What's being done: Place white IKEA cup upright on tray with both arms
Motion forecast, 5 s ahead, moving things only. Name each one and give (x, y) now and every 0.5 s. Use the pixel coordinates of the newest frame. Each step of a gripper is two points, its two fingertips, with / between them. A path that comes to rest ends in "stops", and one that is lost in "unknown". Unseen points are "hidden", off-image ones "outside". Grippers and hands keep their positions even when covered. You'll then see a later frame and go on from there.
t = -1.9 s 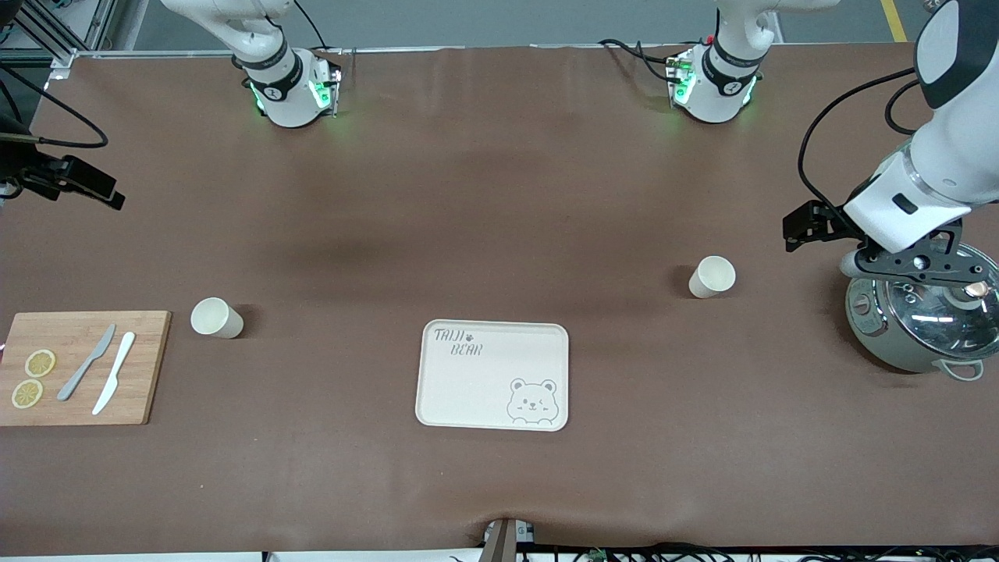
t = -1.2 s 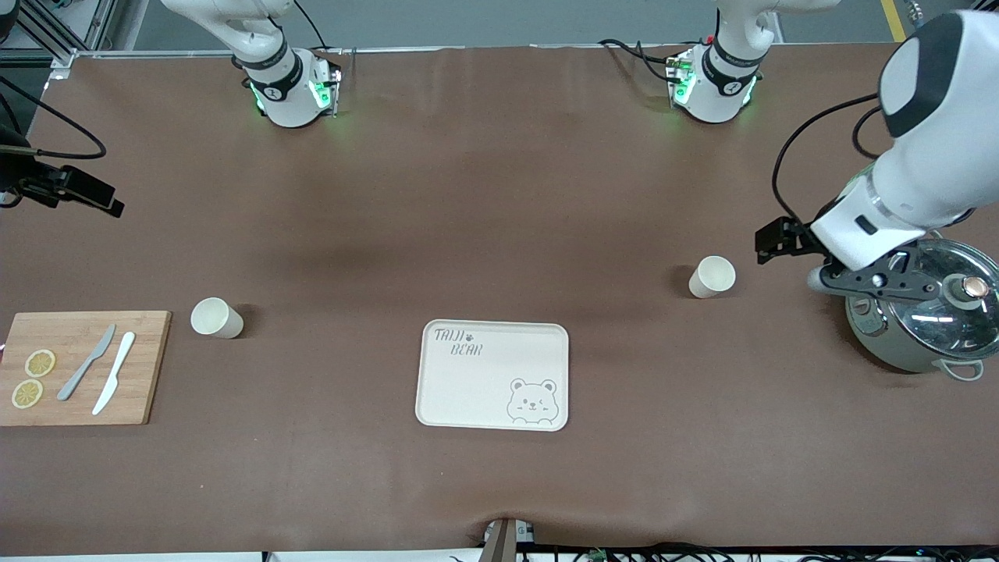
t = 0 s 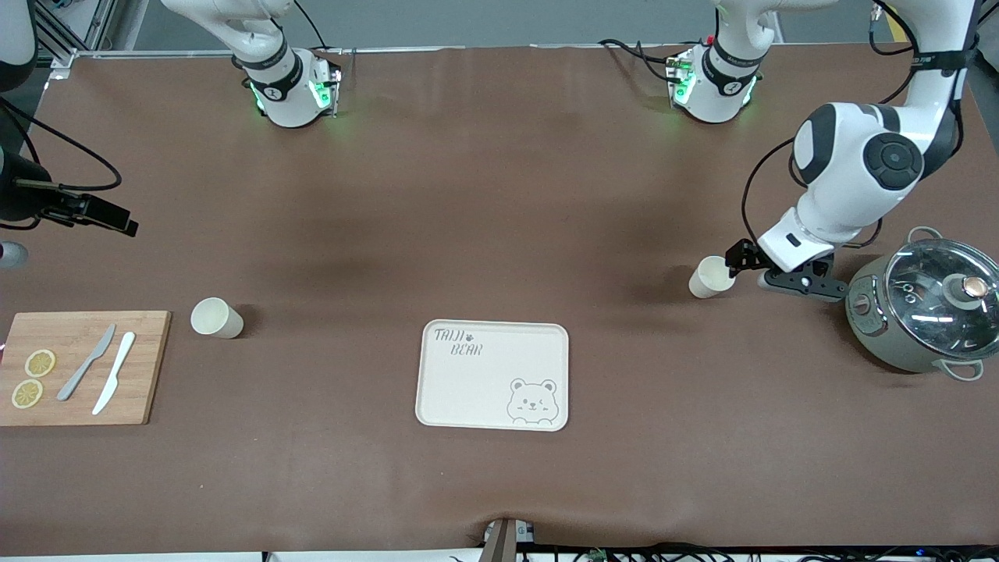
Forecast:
white cup: (712, 276) (712, 276) (712, 276) (712, 276) (712, 276) (712, 276) (712, 277) (709, 285) (685, 305) (647, 316) (603, 323)
robot's left gripper: (732, 274)/(779, 283) (734, 272)/(779, 280) (726, 276)/(769, 283) (714, 285)/(756, 293) (712, 284)/(753, 292) (708, 276)/(746, 284) (720, 282)/(729, 284) (721, 292)/(723, 293) (699, 313)/(701, 313) (659, 324)/(661, 324) (612, 327)/(614, 328)
robot's right gripper: (78, 221)/(134, 230) (86, 234)/(141, 243) (89, 241)/(142, 251) (100, 251)/(151, 261) (103, 259)/(152, 271) (110, 273)/(157, 285) (115, 279)/(161, 291) (121, 282)/(165, 295) (120, 284)/(161, 299) (133, 291)/(172, 305) (151, 293)/(189, 306)

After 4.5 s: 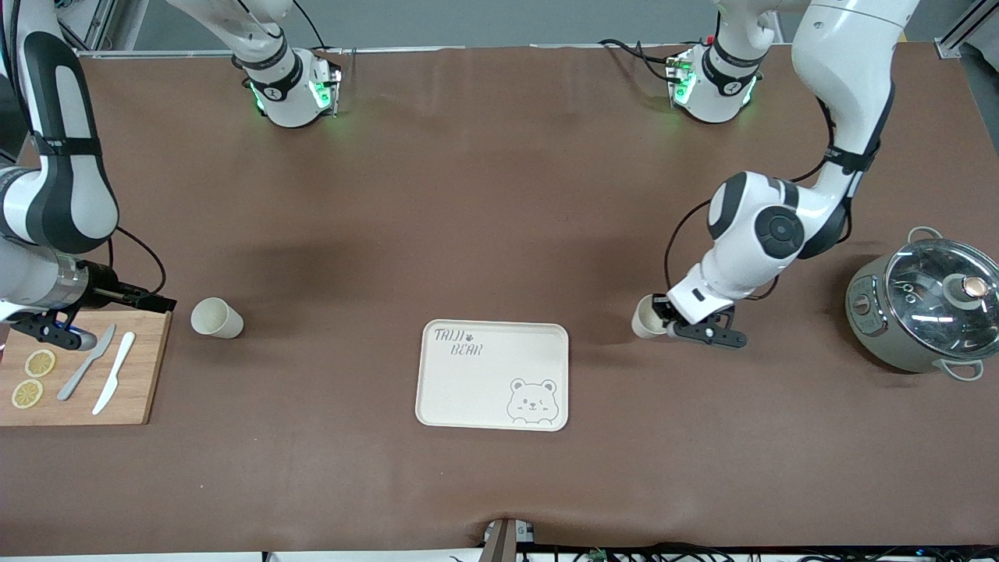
white cup: (651, 315) (607, 322) (578, 329) (558, 339) (546, 347) (541, 351) (534, 349) stops
white cup: (217, 318) (217, 318) (217, 318) (217, 318) (217, 318) (217, 318) (217, 316) (222, 316) (230, 317) (237, 318) (262, 324)
robot's left gripper: (664, 324)/(666, 324) (615, 326)/(617, 327) (592, 336)/(594, 336) (567, 343)/(569, 344) (560, 355)/(562, 355) (556, 360)/(558, 360) (547, 356)/(549, 356) (542, 355)/(544, 355) (538, 354)/(546, 355) (520, 351)/(558, 355) (521, 355)/(564, 359)
robot's right gripper: (132, 291)/(172, 305) (149, 292)/(187, 306) (160, 295)/(197, 309) (164, 292)/(200, 306) (173, 294)/(206, 307) (187, 301)/(207, 308) (198, 307)/(207, 310) (202, 310)/(203, 310) (197, 309)/(198, 310) (217, 309)/(218, 309) (256, 312)/(257, 312)

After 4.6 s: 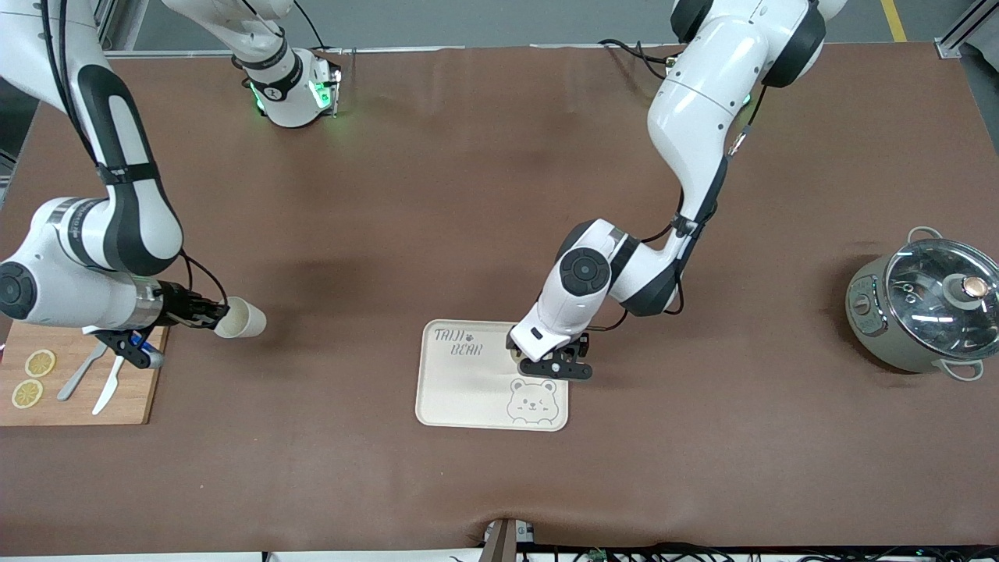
white cup: (239, 318) (267, 325) (296, 331) (324, 338) (362, 350) (400, 358) (429, 358) (443, 354) stops
robot's left gripper: (519, 352)/(561, 356) (522, 355)/(565, 359) (535, 343)/(579, 347) (585, 336)/(635, 340) (681, 345)/(735, 347) (750, 342)/(807, 343) (795, 315)/(854, 317) (790, 285)/(850, 289) (780, 250)/(839, 256) stops
robot's right gripper: (224, 309)/(225, 309) (261, 313)/(262, 313) (283, 317)/(284, 318) (318, 321)/(318, 322) (356, 333)/(357, 334) (409, 344)/(409, 345) (431, 341)/(431, 342) (443, 339)/(443, 340) (442, 339)/(442, 341) (435, 332)/(441, 353) (420, 313)/(433, 354)

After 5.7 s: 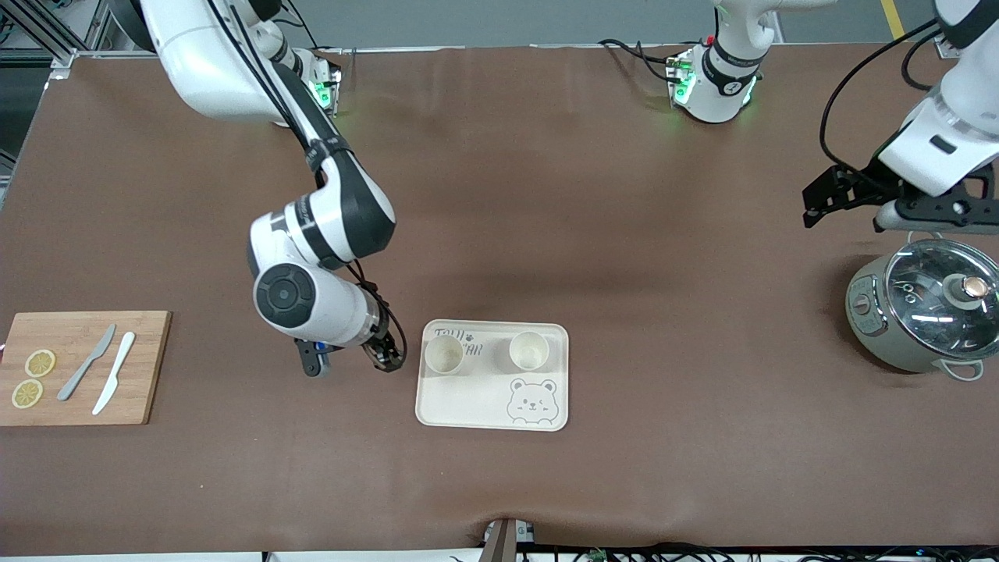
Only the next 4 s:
robot's left gripper: (806, 225)/(870, 229) (816, 217)/(881, 220) (817, 190)/(882, 195) stops
robot's right gripper: (385, 308)/(399, 353) (323, 297)/(349, 339) (265, 294)/(300, 331) (215, 294)/(259, 321) (166, 285)/(220, 305) (129, 262)/(189, 271) (107, 235)/(170, 240) (82, 215)/(141, 220) (71, 218)/(132, 223)

